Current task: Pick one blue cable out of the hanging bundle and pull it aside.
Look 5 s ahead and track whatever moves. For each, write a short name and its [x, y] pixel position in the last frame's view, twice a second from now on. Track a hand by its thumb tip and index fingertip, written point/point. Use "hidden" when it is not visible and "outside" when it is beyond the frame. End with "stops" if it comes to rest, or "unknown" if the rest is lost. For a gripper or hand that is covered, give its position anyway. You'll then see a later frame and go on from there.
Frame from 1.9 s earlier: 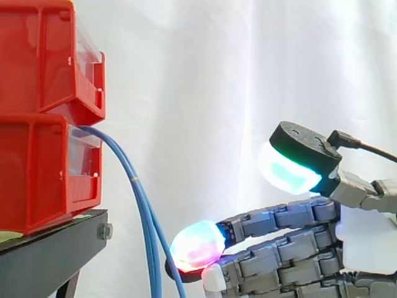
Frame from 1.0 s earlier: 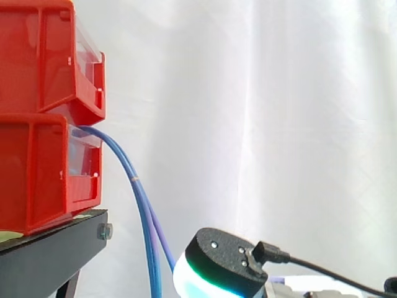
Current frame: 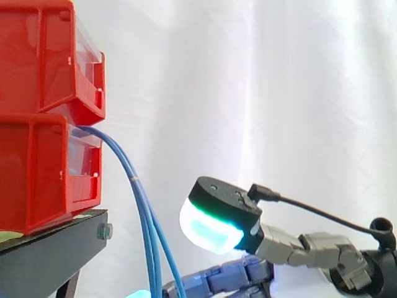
blue cable: [145, 197] [145, 197] [152, 197] [159, 196] [163, 195] [155, 197] [148, 199] stops
five-fingered robot hand: [190, 225]/[129, 297] [194, 163]/[126, 256] [202, 167]/[131, 246] [211, 170]/[136, 236] [206, 161]/[132, 220] [197, 185]/[126, 233] [183, 204]/[122, 242] [165, 200]/[117, 233] [148, 196]/[113, 225] [150, 195]/[117, 228] [155, 194]/[123, 235]

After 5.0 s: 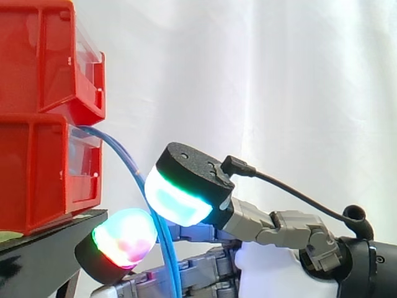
blue cable: [148, 199] [147, 199] [147, 199] [148, 199] [148, 199] [146, 199] [142, 200] [143, 201] [185, 192] [227, 168] [251, 145]
five-fingered robot hand: [155, 194]/[123, 235] [156, 196]/[118, 237] [160, 207]/[120, 246] [157, 211]/[124, 244] [157, 206]/[123, 241] [155, 197]/[122, 238] [151, 210]/[122, 238] [155, 212]/[128, 238] [197, 193]/[177, 220] [233, 159]/[219, 185] [252, 135]/[240, 161]

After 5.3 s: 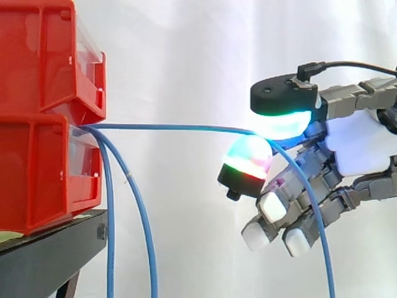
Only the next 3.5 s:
blue cable: [262, 136] [264, 132] [266, 127] stops
five-fingered robot hand: [262, 126]/[251, 151] [263, 120]/[253, 147] [264, 114]/[255, 143] stops

